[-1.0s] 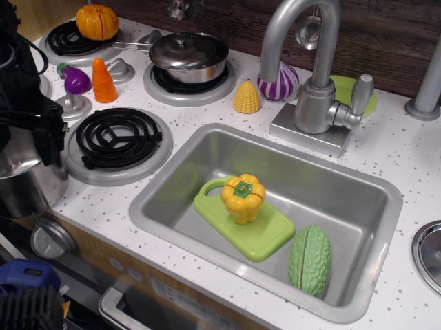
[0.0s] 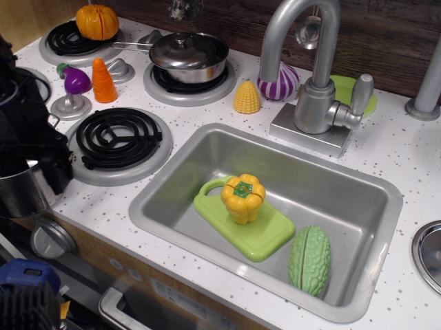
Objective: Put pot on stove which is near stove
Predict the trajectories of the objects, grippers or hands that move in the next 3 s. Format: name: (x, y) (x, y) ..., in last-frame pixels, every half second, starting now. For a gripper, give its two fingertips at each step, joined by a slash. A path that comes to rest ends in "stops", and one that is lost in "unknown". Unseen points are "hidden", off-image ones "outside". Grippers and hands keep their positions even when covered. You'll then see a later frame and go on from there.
stainless steel pot: (17, 166) (13, 175) (25, 151) (52, 126) (97, 117) (110, 116) (114, 115)
black gripper: (61, 191)/(12, 175) (53, 194)/(38, 186) (62, 172)/(55, 166) (86, 148)/(80, 142) (131, 138)/(125, 132) (144, 136)/(137, 130) (148, 135)/(142, 129)

